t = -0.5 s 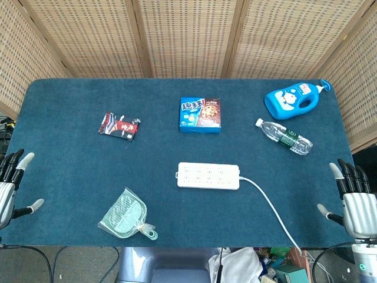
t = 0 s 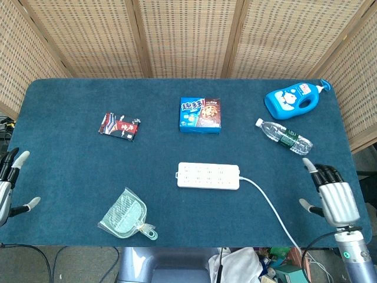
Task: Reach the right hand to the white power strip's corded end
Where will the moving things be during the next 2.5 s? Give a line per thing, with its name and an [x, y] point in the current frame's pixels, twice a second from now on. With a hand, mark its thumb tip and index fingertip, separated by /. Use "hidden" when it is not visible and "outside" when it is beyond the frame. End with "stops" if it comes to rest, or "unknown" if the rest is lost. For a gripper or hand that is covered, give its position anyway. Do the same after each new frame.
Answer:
left robot hand: [39, 199]/[29, 152] [44, 196]/[34, 150] stops
right robot hand: [300, 200]/[304, 159] [254, 186]/[240, 170] [242, 185]/[229, 173] stops

